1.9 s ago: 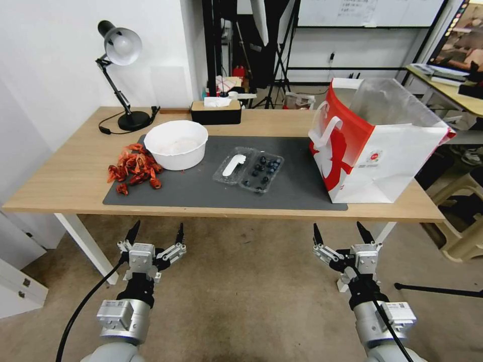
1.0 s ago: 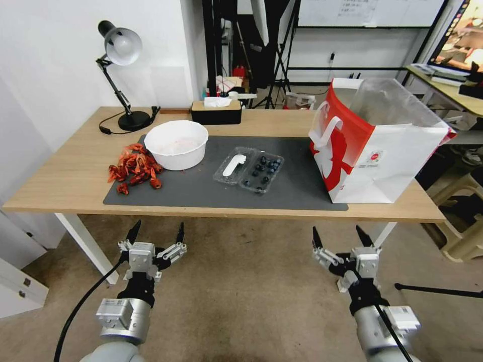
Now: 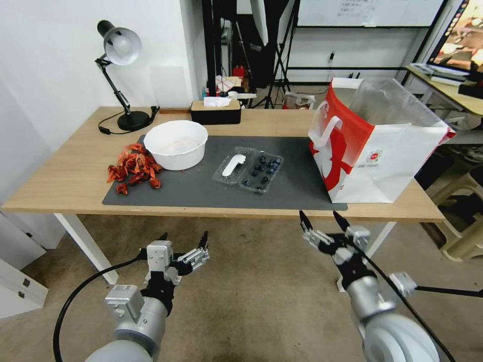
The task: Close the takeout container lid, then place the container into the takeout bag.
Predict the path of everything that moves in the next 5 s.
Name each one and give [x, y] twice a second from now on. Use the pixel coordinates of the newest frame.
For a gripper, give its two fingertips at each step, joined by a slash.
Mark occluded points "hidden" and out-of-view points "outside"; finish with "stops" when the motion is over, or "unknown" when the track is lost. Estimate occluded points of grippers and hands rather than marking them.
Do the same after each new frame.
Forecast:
clear plastic blueberry container: [248, 170] [248, 170] [248, 170] [248, 170] [250, 170] [252, 171] [257, 172] stops
robot's left gripper: [169, 234]/[207, 232] [165, 234]/[203, 232] [162, 236]/[200, 232] [162, 236]/[201, 233] [162, 234]/[200, 231] [161, 232]/[199, 229] [161, 232]/[199, 229] [161, 232]/[199, 229] [159, 231]/[197, 228] [162, 230]/[200, 227] [168, 230]/[205, 227]
robot's right gripper: [333, 212]/[301, 212] [305, 181]/[276, 180] [300, 174]/[269, 172] [297, 183]/[267, 181] [295, 186]/[266, 183] [302, 186]/[273, 183] [309, 185]/[279, 182] [313, 184]/[284, 181] [305, 161]/[274, 159] [341, 181]/[304, 183] [359, 232]/[320, 231]

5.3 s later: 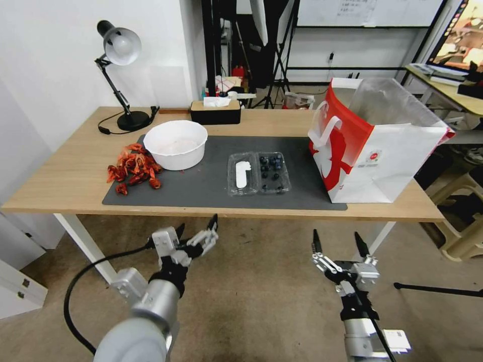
clear plastic blueberry container: [259, 173] [259, 173] [259, 173] [259, 173] [259, 173] [259, 172] [260, 168] [260, 164] [263, 163] [266, 164] [268, 165]
robot's left gripper: [186, 224]/[216, 215] [238, 197]/[255, 176] [264, 192]/[285, 173] [254, 195]/[275, 177] [251, 198]/[273, 180] [249, 195]/[269, 176] [249, 183]/[267, 163] [244, 172]/[265, 158] [246, 163]/[273, 162] [262, 161]/[289, 165] [274, 170]/[299, 165]
robot's right gripper: [353, 232]/[315, 230] [352, 235]/[313, 234] [360, 236]/[319, 233] [359, 234]/[319, 231] [359, 232]/[319, 229] [357, 234]/[317, 232] [355, 236]/[315, 233] [355, 236]/[316, 233] [358, 235]/[317, 233] [360, 237]/[319, 234] [362, 237]/[321, 234]

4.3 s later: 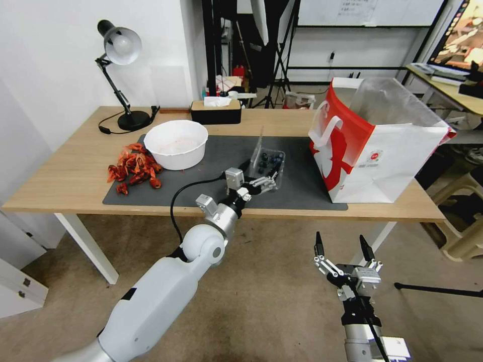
robot's left gripper: [255, 160]/[282, 164] [273, 162]/[299, 165] [266, 172]/[291, 162] [268, 172]/[281, 168] [271, 173]/[271, 173] [270, 172]/[270, 172] stops
robot's right gripper: [359, 236]/[318, 233] [362, 237]/[320, 234] [361, 238]/[319, 236] [360, 233]/[319, 229] [351, 193]/[328, 179] [322, 172]/[309, 152] [293, 174]/[277, 154] [292, 170]/[272, 153] [293, 174]/[270, 160] [287, 177]/[264, 164] [283, 175]/[260, 163]

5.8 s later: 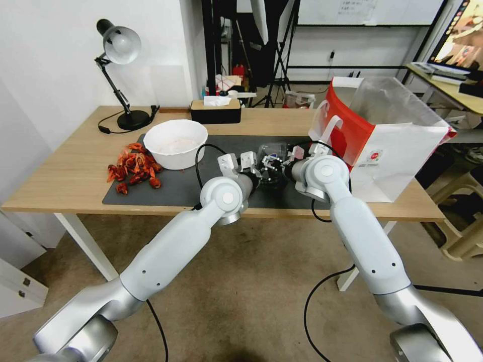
clear plastic blueberry container: [271, 164] [269, 165] [267, 166] [267, 166] [271, 166] [275, 166] [279, 134] [339, 62] hidden hidden hidden
robot's left gripper: [270, 169]/[271, 169] [269, 168]/[269, 168] [265, 165]/[265, 165] [240, 164]/[240, 164] [190, 171]/[201, 173] [165, 205]/[197, 209] [164, 218]/[198, 220] [165, 225]/[200, 226] [167, 224]/[201, 225] [169, 224]/[203, 225] [167, 219]/[201, 221]
robot's right gripper: [280, 172]/[263, 162] [277, 168]/[272, 165] [276, 166]/[276, 166] [278, 165]/[278, 165] [281, 166]/[281, 165] [285, 166]/[285, 166] [285, 137]/[285, 137] [343, 40]/[343, 40] [425, 47]/[424, 47] [410, 80]/[397, 72] [397, 78]/[363, 67]

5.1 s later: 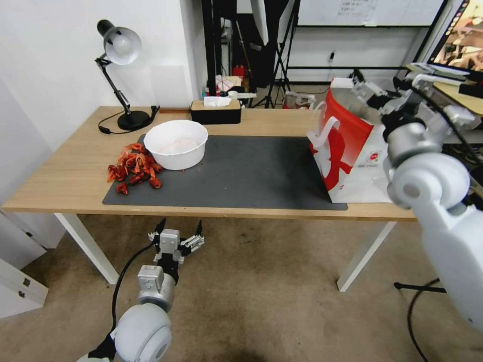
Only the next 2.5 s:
robot's left gripper: [167, 219]/[201, 221] [167, 219]/[201, 221] [170, 223]/[204, 224] [173, 229]/[207, 230] stops
robot's right gripper: [393, 78]/[356, 70] [377, 110]/[336, 114] [376, 198]/[336, 198] [363, 233]/[326, 232] stops

